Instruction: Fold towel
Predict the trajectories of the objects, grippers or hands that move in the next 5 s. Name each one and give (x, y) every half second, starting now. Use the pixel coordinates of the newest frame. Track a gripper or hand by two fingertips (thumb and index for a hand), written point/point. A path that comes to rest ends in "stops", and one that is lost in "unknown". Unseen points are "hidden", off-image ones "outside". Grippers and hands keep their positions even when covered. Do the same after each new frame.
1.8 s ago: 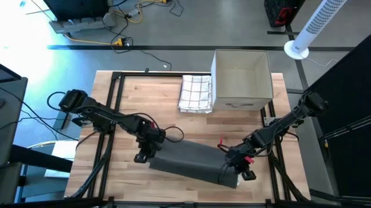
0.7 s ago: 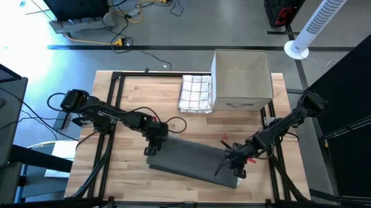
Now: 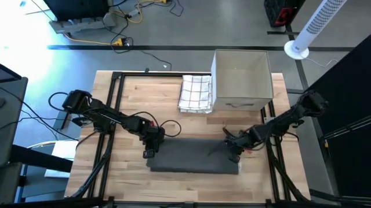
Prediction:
dark grey towel: (193, 156) (191, 155) (189, 155) (189, 155) (189, 155) (189, 155) (196, 152) (208, 147) (203, 147) (197, 148) (193, 149)
left gripper: (157, 152)/(159, 150) (152, 146)/(154, 143) (147, 139)/(150, 136) (144, 131)/(145, 129) (145, 132)/(146, 130) (146, 133)/(147, 131) (153, 135)/(154, 133) (164, 138)/(165, 136) (170, 144)/(171, 142) stops
right gripper: (227, 154)/(226, 153) (226, 151)/(225, 148) (225, 147)/(224, 143) (222, 147)/(220, 142) (219, 148)/(217, 143) (217, 150)/(216, 147) (221, 145)/(221, 144) (230, 137)/(229, 136) (222, 137)/(221, 135) (201, 143)/(200, 141) (181, 149)/(181, 147)

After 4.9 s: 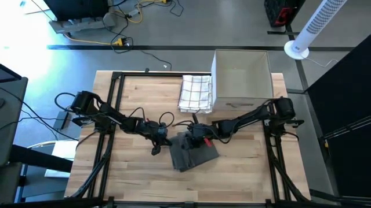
left gripper: (172, 145)/(173, 144) (172, 144)/(173, 143) (170, 138)/(171, 136) (172, 133)/(173, 131) (171, 138)/(172, 137) (169, 143)/(170, 142) (169, 136)/(170, 135) (171, 129)/(172, 127) (180, 120)/(182, 117) (190, 112)/(191, 107) (195, 113)/(197, 108)
right gripper: (181, 149)/(181, 147) (180, 150)/(179, 147) (191, 141)/(190, 138) (201, 146)/(199, 142) (203, 146)/(202, 143) (205, 143)/(203, 140) (210, 139)/(209, 136) (216, 134)/(215, 131) (226, 123)/(225, 120) (236, 112)/(235, 109) (241, 106)/(241, 104)

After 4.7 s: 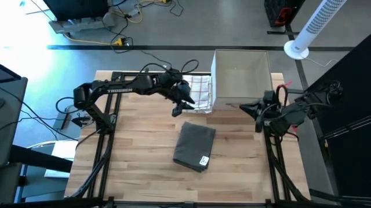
dark grey towel: (195, 147) (195, 147) (195, 147) (195, 147) (194, 147) (194, 148) (195, 132) (196, 114) (197, 96) stops
left gripper: (194, 109)/(195, 103) (196, 116)/(198, 110) (198, 123)/(201, 117) (200, 130)/(202, 124) (197, 132)/(199, 128) (195, 134)/(196, 132) (194, 120)/(196, 119) (194, 104)/(195, 102) (194, 88)/(195, 86) (196, 86)/(197, 84) (195, 87)/(198, 83)
right gripper: (239, 107)/(239, 105) (241, 105)/(241, 103) (243, 103)/(244, 101) (245, 102)/(245, 99) (245, 101)/(246, 99) (246, 100)/(246, 98) (246, 99)/(246, 97) (247, 98)/(247, 96) (247, 97)/(248, 95) stops
human hand: outside outside outside outside outside outside outside outside (172, 207)/(172, 204) (176, 199)/(177, 192) (172, 195)/(170, 185)

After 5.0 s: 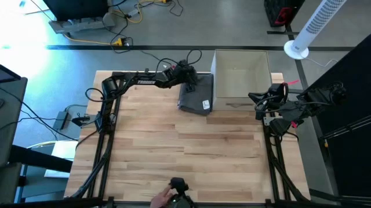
left gripper: (195, 87)/(198, 83) (189, 79)/(191, 73) (179, 93)/(182, 85) (165, 101)/(167, 92) (159, 102)/(161, 94) (163, 110)/(164, 102) (162, 119)/(164, 111) (157, 123)/(160, 116) (153, 125)/(155, 118) (148, 124)/(150, 117) (146, 125)/(147, 117)
right gripper: (248, 95)/(248, 94) (248, 95)/(248, 94) (233, 98)/(233, 96) (214, 101)/(214, 100) (209, 104)/(209, 102) (225, 111)/(225, 109) (238, 118)/(238, 116) (240, 122)/(240, 120) (237, 124)/(237, 122) (236, 125)/(236, 123) (235, 126)/(235, 125)
human hand: (172, 195)/(170, 185) (166, 206)/(164, 201) outside outside outside outside outside outside outside outside outside

